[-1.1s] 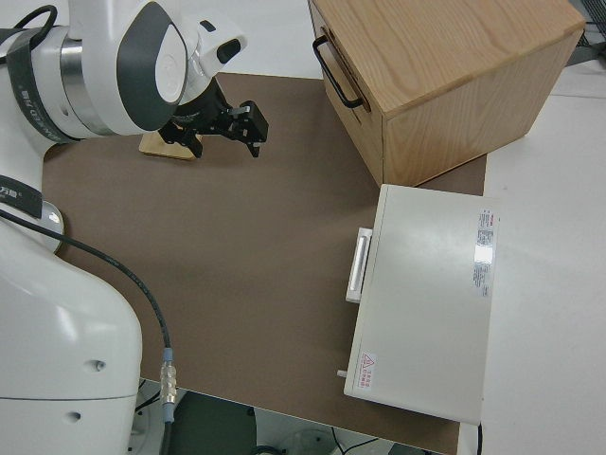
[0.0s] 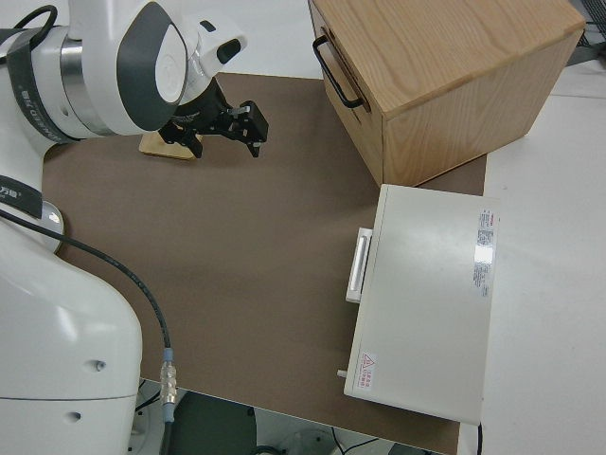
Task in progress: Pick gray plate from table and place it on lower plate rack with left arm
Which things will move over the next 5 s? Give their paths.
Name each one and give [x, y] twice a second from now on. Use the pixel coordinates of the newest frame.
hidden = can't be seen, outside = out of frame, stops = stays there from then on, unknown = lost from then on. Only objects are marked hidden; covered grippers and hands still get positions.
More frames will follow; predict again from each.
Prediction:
gray plate: [29, 232] [29, 232] [29, 232] [29, 232] [30, 232] [30, 231] [31, 230] [29, 224] [28, 218] [26, 214] hidden

